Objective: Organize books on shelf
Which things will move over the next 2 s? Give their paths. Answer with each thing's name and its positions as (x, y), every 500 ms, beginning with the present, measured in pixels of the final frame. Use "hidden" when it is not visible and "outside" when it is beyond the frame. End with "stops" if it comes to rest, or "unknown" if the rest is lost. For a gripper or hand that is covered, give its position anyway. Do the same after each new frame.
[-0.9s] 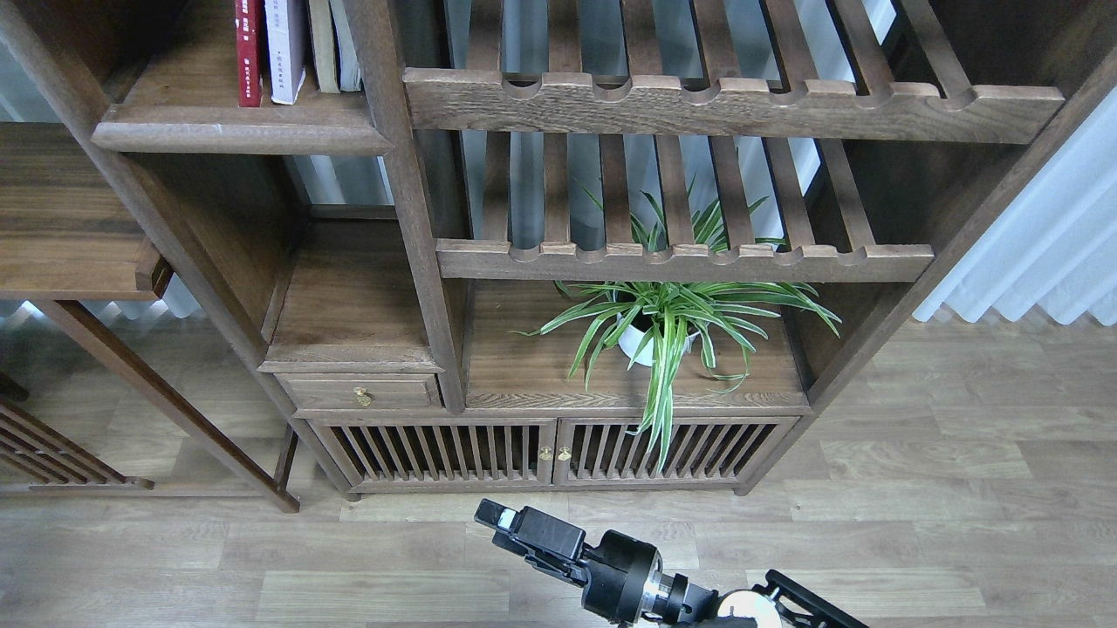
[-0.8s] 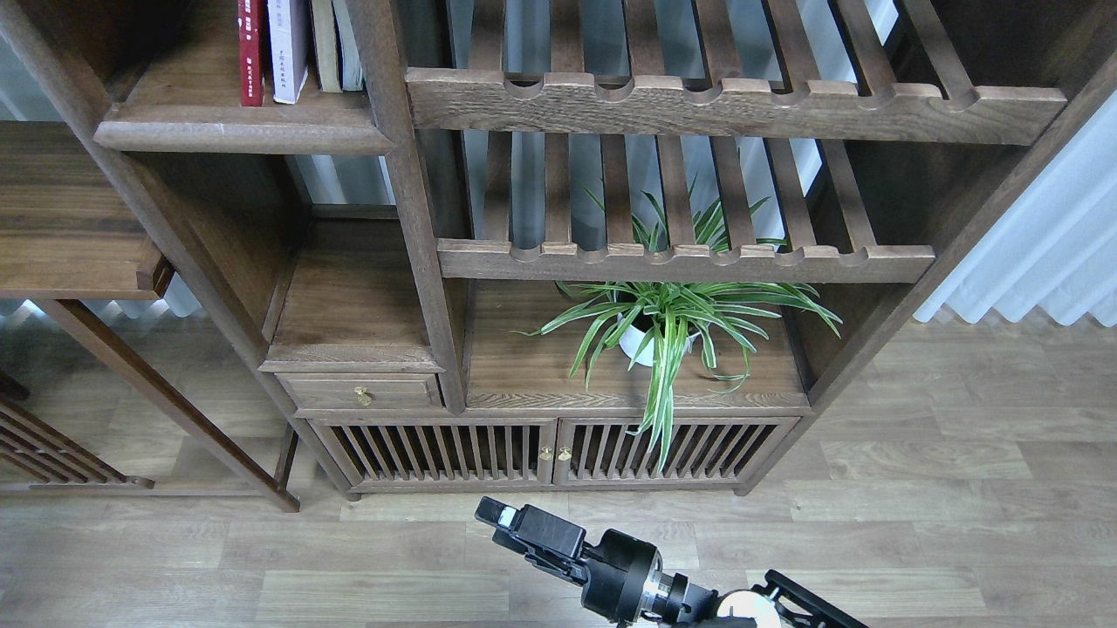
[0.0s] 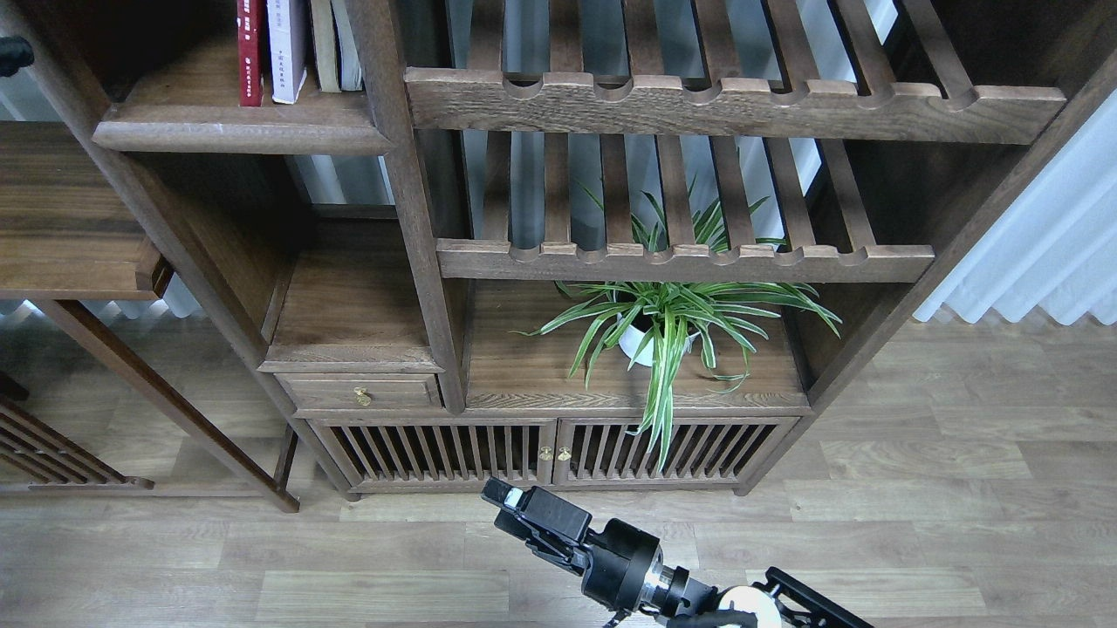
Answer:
dark green book: hidden (208, 9) (205, 10) (206, 26) (189, 42)

